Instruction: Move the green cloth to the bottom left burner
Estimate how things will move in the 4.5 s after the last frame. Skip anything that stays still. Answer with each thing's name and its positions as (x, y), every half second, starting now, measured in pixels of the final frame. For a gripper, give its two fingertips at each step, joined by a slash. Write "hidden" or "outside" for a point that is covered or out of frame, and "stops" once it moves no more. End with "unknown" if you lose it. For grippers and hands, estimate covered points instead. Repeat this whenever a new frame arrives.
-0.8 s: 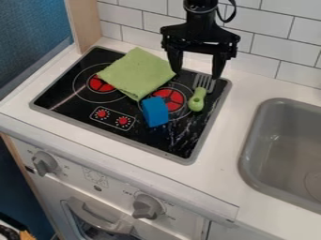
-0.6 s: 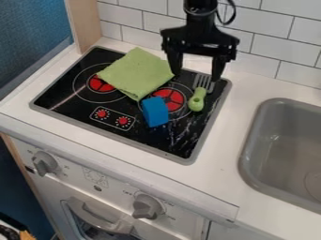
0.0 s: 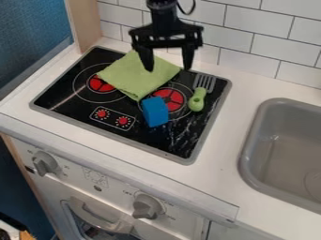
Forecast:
green cloth: (138, 73) (138, 73) (138, 73) (133, 72) (113, 73) (91, 78) (75, 92) (67, 98) (54, 107) (55, 108)
black robot gripper: (149, 71)/(187, 70) (135, 66)/(170, 65) (130, 71)/(162, 70) (124, 73)/(156, 71) (105, 75)/(135, 70) (82, 81)/(113, 73) (65, 93)/(98, 86) (55, 99)/(89, 92) (42, 102)/(79, 94) (51, 84)/(89, 73)

